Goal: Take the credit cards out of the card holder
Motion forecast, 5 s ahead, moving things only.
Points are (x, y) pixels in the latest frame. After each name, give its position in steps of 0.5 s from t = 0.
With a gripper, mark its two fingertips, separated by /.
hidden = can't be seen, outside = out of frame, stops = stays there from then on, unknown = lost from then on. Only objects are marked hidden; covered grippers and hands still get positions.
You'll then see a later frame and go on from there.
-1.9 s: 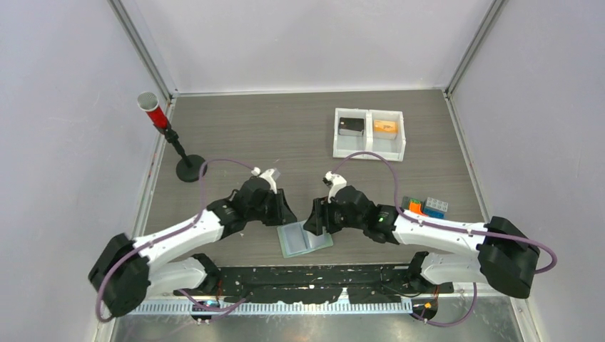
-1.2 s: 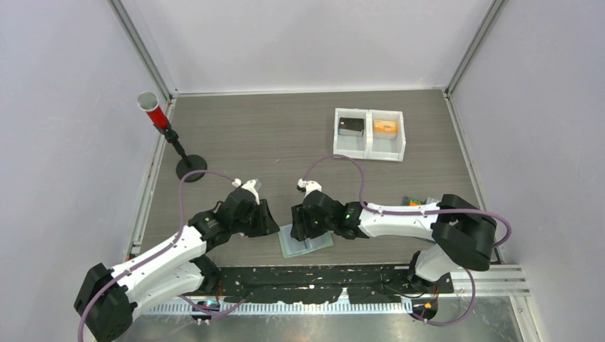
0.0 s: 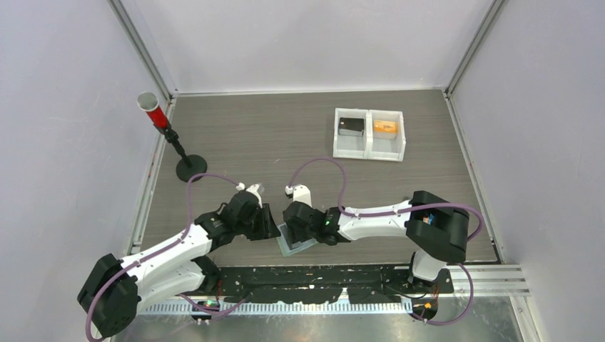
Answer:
robot's left gripper: (273, 234)/(280, 233) (279, 226)/(283, 226) (285, 220)/(288, 219) (285, 220)/(288, 220) (287, 221)/(289, 221) (300, 224)/(302, 223) (312, 225)/(314, 225) (292, 220)/(294, 220) (281, 235)/(284, 235) stops
robot's right gripper: (291, 233)/(301, 229) (295, 233)/(301, 231) (295, 234)/(299, 233) (295, 235)/(299, 233) (295, 234)/(299, 233) (297, 230)/(308, 227) (309, 224)/(320, 220) (300, 232)/(305, 230) stops

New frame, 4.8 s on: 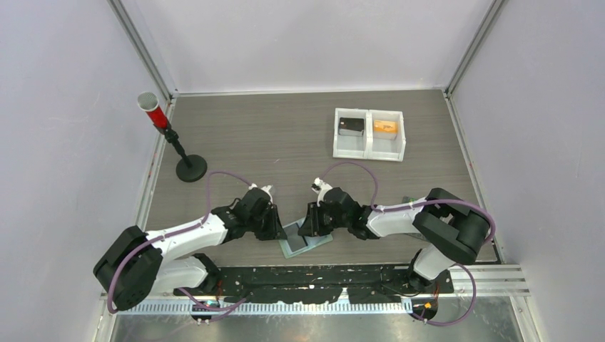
first black credit card: (295, 237) (295, 237) (296, 236) (298, 235) (297, 236) (297, 236) (297, 236) (298, 235) (300, 234) (305, 229) (313, 219)
robot's left gripper: (284, 237)/(286, 236) (285, 237)/(286, 236) (285, 237)/(286, 237) (287, 236)/(288, 235) (284, 236)/(286, 236) (283, 237)/(285, 237) (284, 238)/(286, 237) (284, 238)/(286, 238) (284, 238)/(286, 237) (282, 237)/(284, 237) (280, 224)/(290, 223)
robot's right gripper: (299, 233)/(302, 232) (299, 232)/(303, 231) (301, 232)/(302, 231) (306, 225)/(307, 225) (305, 228)/(308, 227) (303, 232)/(307, 231) (302, 233)/(306, 232) (304, 231)/(305, 231) (307, 230)/(308, 230) (312, 224)/(312, 224) (319, 217)/(319, 217)

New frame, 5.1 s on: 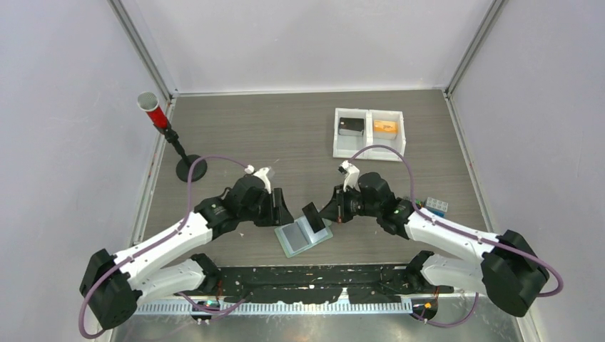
first black credit card: (314, 217) (304, 206) (310, 195) (312, 191) (313, 194) (309, 198) (301, 201) (300, 206) (298, 199) (299, 193) (300, 192)
robot's left gripper: (280, 220)/(292, 219) (282, 209)/(293, 209) (293, 207)/(304, 221) (305, 202)/(316, 220) (309, 195)/(319, 210) (307, 205)/(308, 206) (294, 203)/(295, 204) (294, 209)/(295, 210) (290, 199)/(290, 199) stops
robot's right gripper: (319, 215)/(320, 215) (311, 205)/(311, 204) (318, 194)/(318, 194) (320, 189)/(321, 190) (320, 191)/(321, 192) (322, 190)/(326, 193) (324, 193)/(331, 188) (317, 201)/(323, 194) (318, 200)/(320, 196) (315, 198)/(316, 195) (315, 197)/(316, 194)

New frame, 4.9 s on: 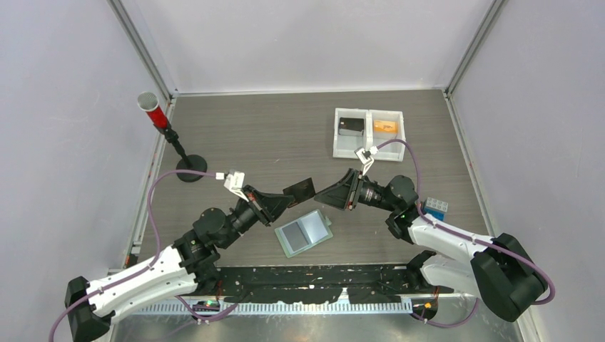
first black credit card: (300, 192) (300, 192) (302, 190) (312, 171) (343, 135) (354, 125) (356, 122) (351, 121) stops
robot's left gripper: (292, 195)/(293, 195) (293, 195)/(293, 195) (293, 196)/(293, 197) (276, 203)/(296, 205) (252, 190)/(280, 200) (251, 195)/(278, 209) (248, 193)/(275, 207) (246, 191)/(274, 205) (246, 192)/(274, 205) (248, 195)/(276, 206) (245, 208)/(272, 216)
robot's right gripper: (315, 197)/(316, 194) (315, 197)/(316, 195) (315, 195)/(315, 195) (326, 173)/(326, 173) (355, 135)/(355, 135) (374, 122)/(375, 122) (368, 122)/(368, 122) (359, 123)/(360, 123) (357, 118)/(360, 121) (359, 114)/(365, 117) (329, 149)/(338, 150)

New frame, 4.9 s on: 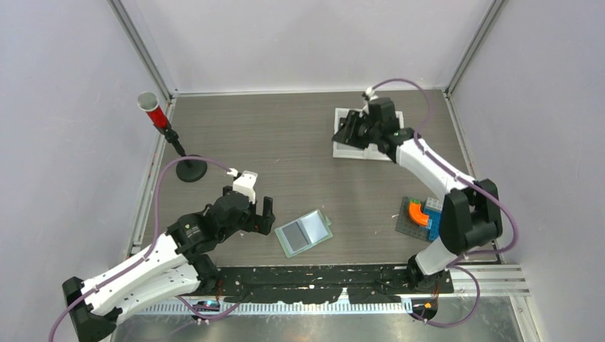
robot's left gripper: (247, 208)/(274, 216) (235, 209)/(262, 216) (223, 211)/(251, 215) (222, 211)/(250, 215) (226, 218)/(253, 219) (228, 218)/(254, 219) (238, 223)/(261, 223) (253, 226)/(271, 225) (264, 228)/(273, 227) (269, 225)/(276, 225) (274, 225)/(281, 225)
robot's right gripper: (334, 140)/(342, 142) (306, 213)/(321, 208) (293, 239)/(311, 228) (288, 241)/(306, 230) (286, 241)/(303, 230) (281, 240)/(298, 229) (284, 237)/(294, 231) (287, 233)/(295, 230) (287, 233)/(293, 231) (289, 234)/(295, 232) (292, 233)/(298, 231)

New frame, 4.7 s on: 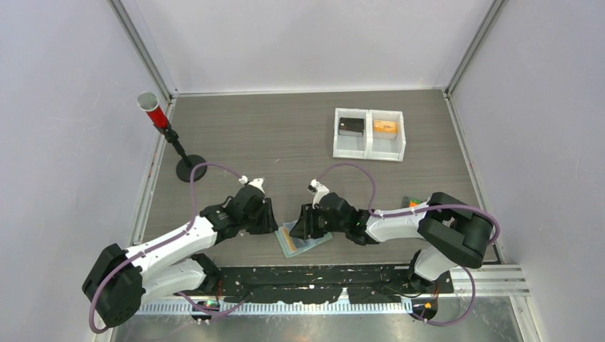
second black credit card: hidden hidden hidden (313, 231) (313, 231) (313, 231) (313, 231) (311, 231) (303, 231) (295, 232) (293, 236)
robot's left gripper: (270, 227)/(277, 226) (278, 225)/(284, 224) (287, 226)/(292, 226) (302, 226)/(306, 226) (299, 224)/(304, 224) (301, 224)/(307, 224) (301, 227)/(306, 226) (304, 225)/(304, 225) (296, 225)/(297, 225) (285, 221)/(286, 221) (288, 229)/(289, 230)
robot's right gripper: (290, 234)/(297, 232) (293, 232)/(299, 232) (294, 229)/(302, 227) (308, 221)/(317, 219) (312, 225)/(316, 224) (316, 230)/(319, 229) (315, 229)/(318, 229) (316, 228)/(318, 228) (318, 227)/(320, 227) (318, 225)/(322, 224) (309, 220)/(313, 213)

